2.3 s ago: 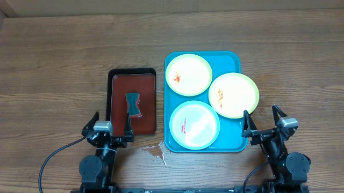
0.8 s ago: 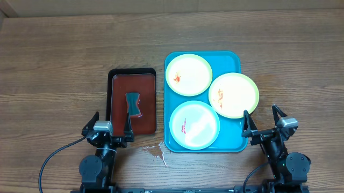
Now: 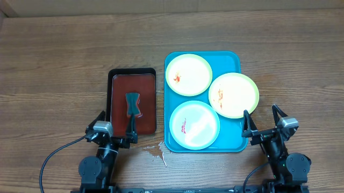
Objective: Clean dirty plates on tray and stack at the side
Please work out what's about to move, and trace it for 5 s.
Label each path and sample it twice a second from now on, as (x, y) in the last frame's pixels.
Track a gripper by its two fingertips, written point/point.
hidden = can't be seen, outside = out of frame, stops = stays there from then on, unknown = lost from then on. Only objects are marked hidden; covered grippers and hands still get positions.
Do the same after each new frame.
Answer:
green and red sponge: (133, 105) (133, 105) (133, 105) (133, 105) (133, 105) (133, 106) (134, 108) (134, 109) (134, 113) (132, 107) (133, 100)
light blue plate: (195, 125) (195, 125) (195, 125) (195, 125) (194, 123) (193, 119) stops
left gripper: (103, 111)/(133, 114) (98, 103)/(131, 107) (127, 99)/(139, 99) (141, 99)/(141, 94) (137, 102)/(137, 95) (135, 103)/(137, 96) (132, 106)/(138, 103) (130, 109)/(139, 108) (130, 112)/(138, 112) (129, 106)/(136, 106) (129, 98)/(136, 98)
right gripper: (246, 111)/(274, 106) (247, 114)/(277, 103) (238, 110)/(252, 103) (225, 115)/(229, 111) (213, 123)/(217, 122) (211, 119)/(216, 121) stops

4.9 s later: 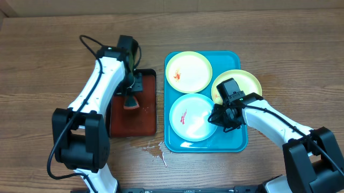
green and red sponge: (131, 100) (147, 102) (186, 104) (181, 113) (188, 116) (183, 119) (188, 118) (197, 116) (184, 118) (181, 111) (189, 112)
left gripper: (128, 98)/(134, 98) (144, 100)/(150, 101) (183, 103)/(189, 104) (178, 112)/(184, 113) (185, 114)/(191, 116) (179, 117)/(186, 119) (185, 116)/(191, 118) (194, 114)/(200, 116) (180, 116)/(187, 117) (178, 109)/(184, 111) (186, 110)/(192, 112)

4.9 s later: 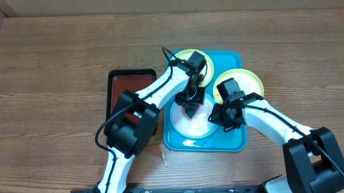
green and red sponge: (191, 109) (181, 117) (163, 104) (131, 102) (132, 108) (132, 113) (133, 116) hidden (133, 116) stops
light blue plate: (194, 115) (194, 115) (194, 115) (191, 113) (178, 105) (164, 96) (151, 92) (138, 94) (136, 93) stops
left gripper: (188, 108)/(194, 109) (178, 115)/(184, 117) (160, 102)/(166, 103) (126, 99)/(132, 97) (120, 93)/(121, 84) (114, 87)/(111, 70) (111, 85)/(104, 62) (112, 89)/(103, 63) (114, 87)/(104, 61) (115, 85)/(106, 59) (115, 84)/(107, 59)
right gripper: (211, 118)/(216, 120) (211, 118)/(216, 120) (211, 118)/(216, 120) (208, 116)/(213, 118) (196, 106)/(201, 109) (184, 96)/(189, 99) (169, 93)/(173, 96) (148, 100)/(153, 102) (144, 100)/(150, 101) stops

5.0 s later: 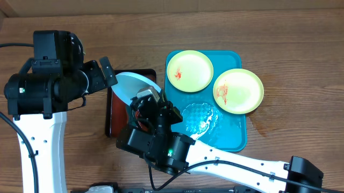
light blue plate: (137, 92) (137, 91) (148, 88) (230, 76) (299, 70) (289, 107) stops
yellow plate with orange smear: (238, 91) (238, 91) (238, 91) (238, 91) (238, 91) (238, 91) (238, 91) (239, 91) (234, 94) (219, 103) (207, 111)
left gripper: (116, 83)/(107, 58) (112, 95)/(102, 69) (109, 105)/(99, 77) (113, 95)/(105, 68) (118, 87)/(111, 61) (122, 91)/(116, 66) (126, 97)/(121, 69) (133, 98)/(131, 68) (134, 98)/(132, 68) (135, 99)/(132, 70) (138, 102)/(135, 77)
right gripper: (144, 100)/(150, 100) (144, 99)/(150, 99) (156, 97)/(162, 98) (243, 88)/(248, 90) (317, 85)/(321, 89) (299, 113)/(303, 120) (278, 99)/(285, 112) (264, 92)/(267, 96) (252, 98)/(256, 101) (241, 104)/(245, 107) (233, 107)/(237, 113)

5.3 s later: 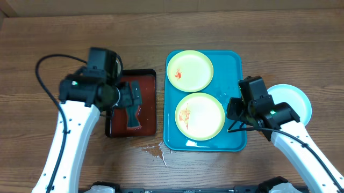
green and red sponge: (133, 116) (133, 116) (133, 119) (129, 109) (127, 105) (128, 101) (140, 103) (159, 107) (178, 111) (179, 110) (180, 108)
left gripper: (140, 104)/(137, 81) (129, 116)/(138, 110) (129, 120)/(137, 119) (125, 109)/(133, 109) (123, 104)/(131, 104) (125, 101)/(132, 101) (137, 103)/(144, 103) (156, 107)/(163, 108) (175, 111)/(181, 113) (176, 110)/(182, 111) (177, 108)/(183, 110)
right gripper: (228, 109)/(231, 117) (227, 111)/(231, 118) (228, 112)/(231, 119) (231, 111)/(234, 119) (229, 111)/(232, 118) (219, 113)/(224, 116) (215, 114)/(220, 116) stops

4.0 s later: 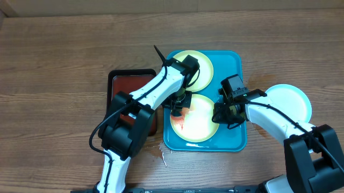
green and red sponge: (178, 111) (179, 110) (180, 108) (181, 110) (182, 116) (180, 117) (190, 122) (186, 118) (184, 105) (185, 109) (183, 110)
yellow plate with orange smear: (195, 118) (195, 117) (195, 116) (196, 116) (196, 117) (195, 117) (197, 115) (198, 110) stops
left gripper: (175, 111)/(181, 113) (176, 110)/(182, 111) (177, 108)/(183, 110) (178, 110)/(184, 111) (179, 116)/(186, 118) (176, 117)/(183, 118) (187, 122)/(193, 123) (181, 117)/(187, 118) (181, 105)/(188, 106) (181, 109)/(188, 110) (180, 111)/(186, 111)

